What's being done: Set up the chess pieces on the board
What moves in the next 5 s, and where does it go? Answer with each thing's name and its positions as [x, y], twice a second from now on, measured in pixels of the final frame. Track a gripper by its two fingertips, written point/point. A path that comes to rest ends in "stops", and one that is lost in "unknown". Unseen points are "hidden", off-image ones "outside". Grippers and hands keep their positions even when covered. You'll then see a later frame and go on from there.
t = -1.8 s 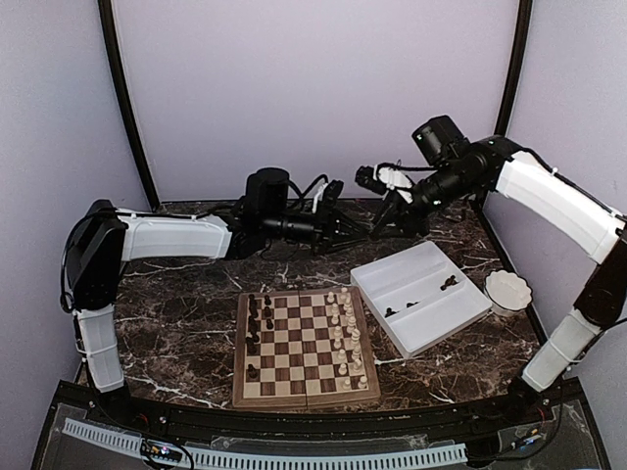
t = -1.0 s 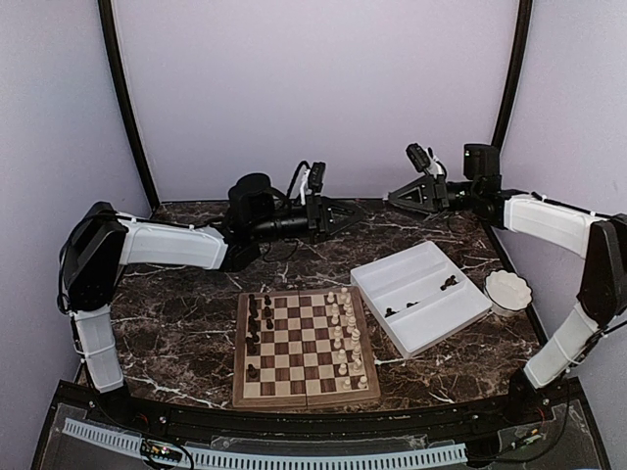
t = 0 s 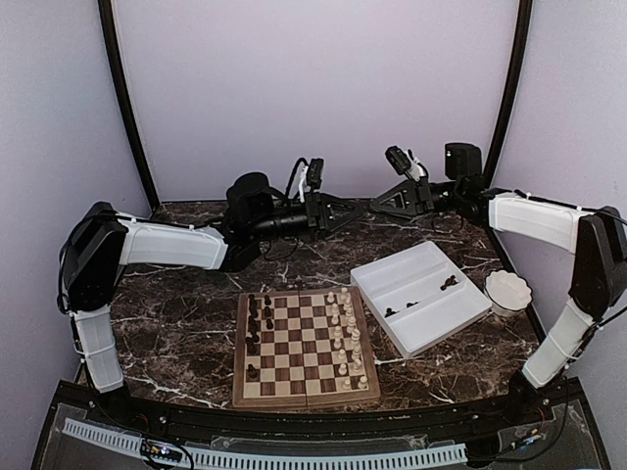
black chess pawn: [364, 209] [367, 205] [341, 221] hidden hidden hidden hidden [268, 336] stops
robot's left gripper: [361, 212]/[362, 209] [360, 210]/[361, 207] [284, 192]/[307, 184] [177, 207]/[215, 209] [157, 213]/[197, 217] [158, 214]/[198, 217] [161, 215]/[200, 219] [163, 218]/[202, 222] stops
robot's right gripper: [372, 206]/[369, 210] [371, 206]/[370, 208] [348, 202]/[349, 201] [300, 309]/[300, 305] [283, 336]/[283, 332] [278, 336]/[277, 332] [275, 334]/[274, 330] [271, 336]/[270, 332] [270, 340]/[269, 330] [270, 341]/[269, 329] [282, 342]/[281, 328]

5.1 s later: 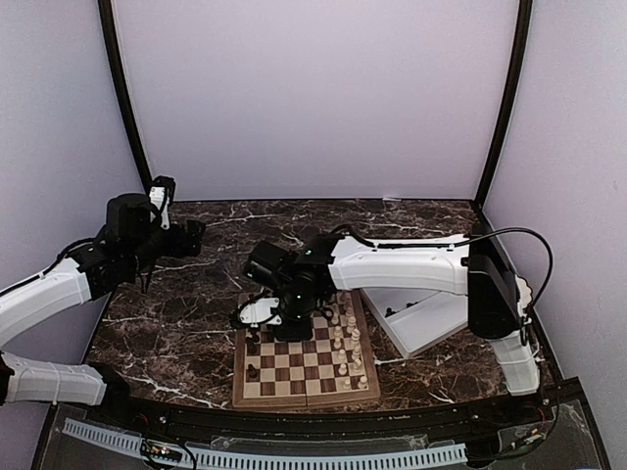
black chess pawn: [391, 312] [391, 312] [390, 312] [390, 311] [387, 303] [389, 299] stops
black chess pawn: [392, 314] [392, 314] [392, 314] [392, 314] [391, 311] [386, 303] stops
robot's left gripper: [167, 223]/[204, 226] [196, 227]/[220, 234] [216, 237]/[236, 246] stops
robot's right gripper: [282, 340]/[281, 329] [360, 261]/[363, 254] [402, 290]/[404, 278] [389, 312]/[390, 300] [389, 300]/[390, 295] [389, 292]/[391, 287] [387, 303]/[392, 293] [387, 306]/[392, 296] [385, 304]/[389, 294] [391, 297]/[393, 292] [394, 298]/[400, 288]

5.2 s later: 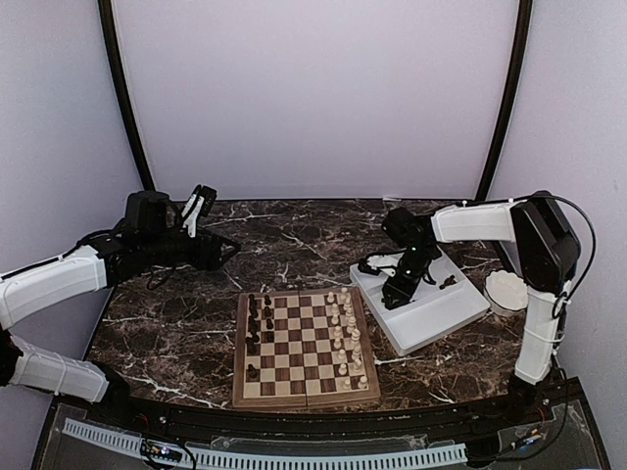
black chess pawn: [388, 298] [387, 296] [386, 277] [381, 276] [378, 275] [379, 276] [379, 276] [338, 252] hidden hidden hidden
black chess pawn: [389, 304] [390, 305] [390, 285] [385, 283] [381, 282] [381, 283] [381, 283] [396, 281] [404, 276] stops
robot's left gripper: [220, 238]/[239, 247] [226, 233]/[244, 241] [304, 234]/[318, 234] [358, 267]/[369, 260] [370, 271]/[378, 266] [372, 274]/[377, 270] [374, 273]/[376, 272] [341, 242]/[344, 242] [280, 290]/[283, 293] [269, 317]/[272, 320] [272, 335]/[275, 338]
robot's right gripper: [388, 307]/[395, 297] [393, 305]/[396, 301] [393, 286]/[395, 281] [387, 282]/[389, 276] [384, 284]/[385, 278] [384, 284]/[385, 278] [385, 284]/[386, 279] [403, 280]/[404, 275] [410, 276]/[412, 272] stops

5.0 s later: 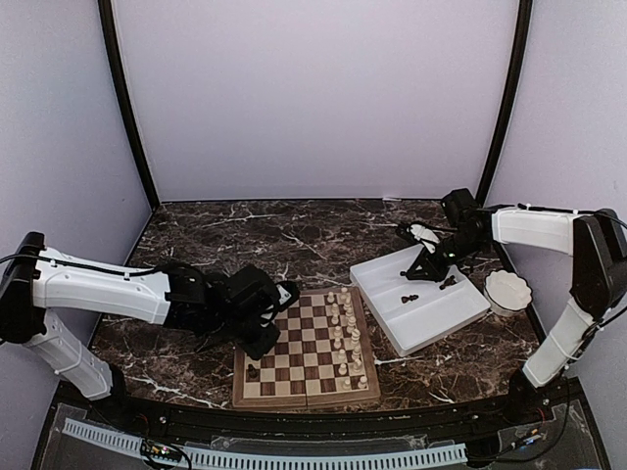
black chess pawn: [406, 274] [405, 274] [405, 275] [405, 275] [405, 275] [405, 275] [399, 266] [391, 250] [386, 240] stops
robot's left gripper: [272, 335]/[275, 338] [269, 344]/[272, 347] [268, 341]/[274, 348] [266, 338]/[274, 347] [277, 335]/[283, 341] [281, 342]/[283, 345] [300, 295]/[315, 308] [359, 232]/[371, 233] [379, 240]/[386, 238] stops
robot's right gripper: [409, 276]/[411, 272] [408, 276]/[410, 272] [408, 277]/[410, 273] [408, 277]/[410, 274] [408, 277]/[410, 274] [408, 277]/[410, 274] [410, 266]/[412, 263] [395, 239]/[396, 234] [388, 241]/[389, 237] stops

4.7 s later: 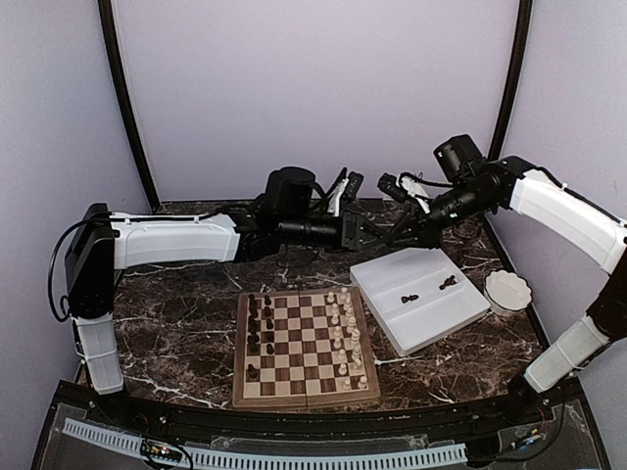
black chess pawn: [383, 240] [385, 243] [329, 278] [279, 337] [272, 366] [269, 363] stops
robot's left gripper: [383, 240]/[388, 238] [383, 242]/[386, 242] [322, 271]/[326, 273] [272, 347]/[275, 350] [270, 363]/[273, 367] [270, 359]/[272, 363] [269, 358]/[273, 365] [267, 357]/[272, 365] [277, 331]/[286, 344] [326, 257]/[339, 264] [329, 260]/[342, 266]
robot's right gripper: [387, 243]/[388, 239] [388, 248]/[391, 236] [419, 263]/[424, 250] [420, 276]/[430, 263] [420, 276]/[429, 263] [419, 277]/[428, 264] [419, 278]/[428, 265] [420, 278]/[428, 266] [423, 278]/[428, 265] [410, 297]/[413, 287] [412, 307]/[419, 281]

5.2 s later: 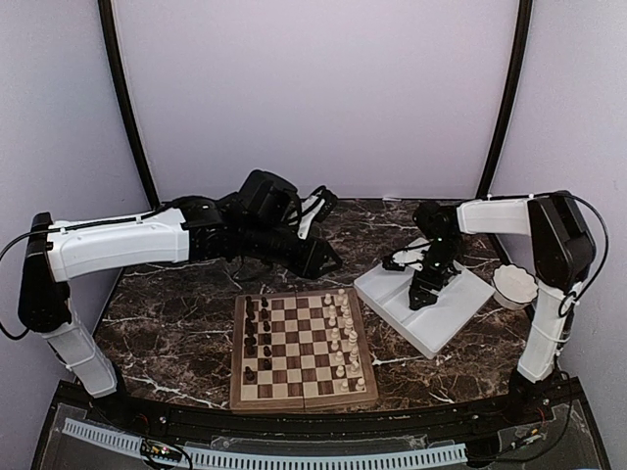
black chess pawn: [417, 304] [422, 301] [424, 300] [424, 300] [425, 301] [427, 304] [424, 302] [420, 300] [412, 292] [403, 273] [397, 261]
robot's left gripper: [327, 258]/[340, 264] [325, 257]/[338, 263] [318, 249]/[334, 257] [307, 250]/[323, 257] [304, 255]/[321, 262] [300, 259]/[317, 266] [303, 256]/[319, 264] [303, 262]/[319, 269] [303, 263]/[318, 271] [330, 267]/[345, 271] [378, 273]/[387, 269]
robot's right gripper: [413, 308]/[420, 281] [415, 306]/[420, 283] [409, 238]/[426, 213] [426, 287]/[427, 275] [428, 301]/[425, 287] [424, 300]/[421, 287] [423, 288]/[420, 274] [430, 308]/[426, 295] [424, 301]/[423, 298] [414, 280]/[414, 277] [403, 265]/[403, 262]

